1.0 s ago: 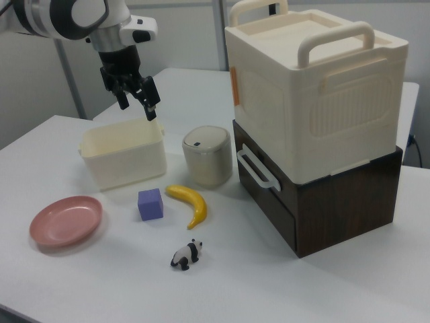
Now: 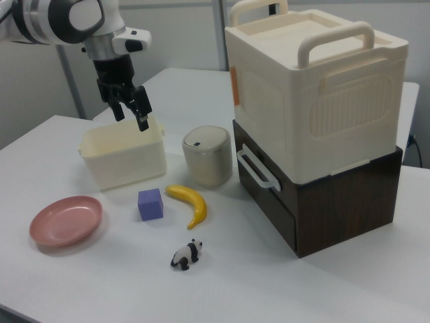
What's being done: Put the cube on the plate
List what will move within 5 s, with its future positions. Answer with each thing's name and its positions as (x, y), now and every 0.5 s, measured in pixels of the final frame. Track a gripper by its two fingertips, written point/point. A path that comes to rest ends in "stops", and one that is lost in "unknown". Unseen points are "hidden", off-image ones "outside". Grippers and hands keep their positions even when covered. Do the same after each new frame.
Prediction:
purple cube: (150, 205) (150, 205) (150, 205) (150, 205) (150, 205) (150, 205) (155, 204) (159, 203) (160, 198) (132, 195) (99, 193)
gripper: (144, 130)/(123, 121) (146, 149)/(124, 141) (147, 173)/(124, 169) (154, 192)/(131, 192) (161, 200)/(136, 205) (165, 207)/(139, 214) (159, 215)/(149, 217) (155, 215)/(153, 215) (155, 209)/(154, 210) (145, 197)/(143, 198) (92, 197)/(91, 198)

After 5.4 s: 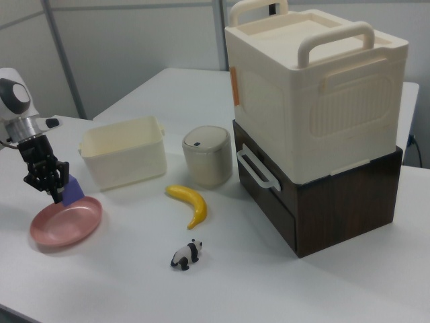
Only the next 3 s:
purple cube: (69, 191) (67, 197) (66, 204) (64, 210) stops
gripper: (62, 202)/(60, 202) (69, 197)/(47, 205) (85, 178)/(59, 186) (106, 126)/(83, 126) (126, 107)/(100, 101) (150, 112)/(122, 103) (144, 119)/(119, 109)

